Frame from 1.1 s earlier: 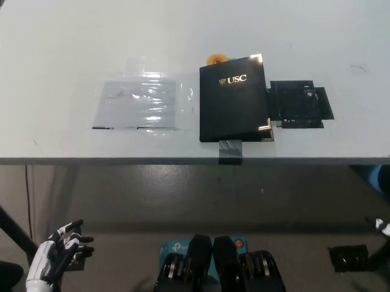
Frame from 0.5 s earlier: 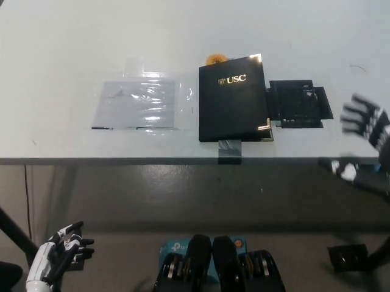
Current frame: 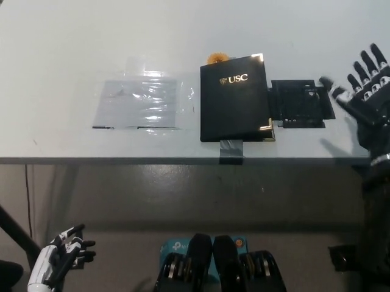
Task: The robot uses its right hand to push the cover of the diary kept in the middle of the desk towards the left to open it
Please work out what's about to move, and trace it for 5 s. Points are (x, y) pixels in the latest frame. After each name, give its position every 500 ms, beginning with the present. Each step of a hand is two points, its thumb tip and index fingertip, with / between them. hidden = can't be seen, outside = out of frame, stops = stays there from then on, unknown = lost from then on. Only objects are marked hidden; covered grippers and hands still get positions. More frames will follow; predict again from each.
black USC diary: (235, 101) (235, 101) (230, 100) (233, 98) (233, 96) (228, 94) (224, 95) (228, 97) (199, 99) (205, 97) (211, 96)
left hand: (79, 232)/(84, 226) (82, 232)/(87, 226) (87, 232)/(92, 226) (87, 235)/(92, 229) (92, 235)/(98, 229) (102, 231)/(108, 227) (108, 226)/(115, 222) (114, 220)/(121, 216) (129, 215)/(136, 212) (128, 217)/(134, 213) (121, 229)/(127, 224)
right hand: (321, 79)/(372, 45) (300, 99)/(314, 94) (278, 108)/(297, 108) (246, 97)/(271, 92) (226, 102)/(257, 100) (195, 107)/(230, 100) (168, 102)/(203, 66) (180, 143)/(201, 90) (127, 158)/(125, 92) (131, 164)/(120, 100) (134, 151)/(124, 83)

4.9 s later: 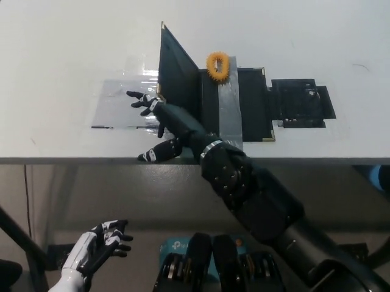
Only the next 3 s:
black USC diary: (213, 96) (204, 97) (204, 98) (200, 99) stops
left hand: (121, 226)/(127, 221) (118, 240)/(124, 235) (111, 248)/(117, 243) (102, 250)/(108, 244) (96, 250)/(101, 242) (94, 242)/(101, 236) (90, 240)/(94, 233)
right hand: (137, 158)/(127, 92) (121, 123)/(114, 44) (183, 38)/(222, 0) (306, 92)/(357, 23) (332, 184)/(375, 141) (333, 221)/(373, 189) (346, 235)/(379, 207)

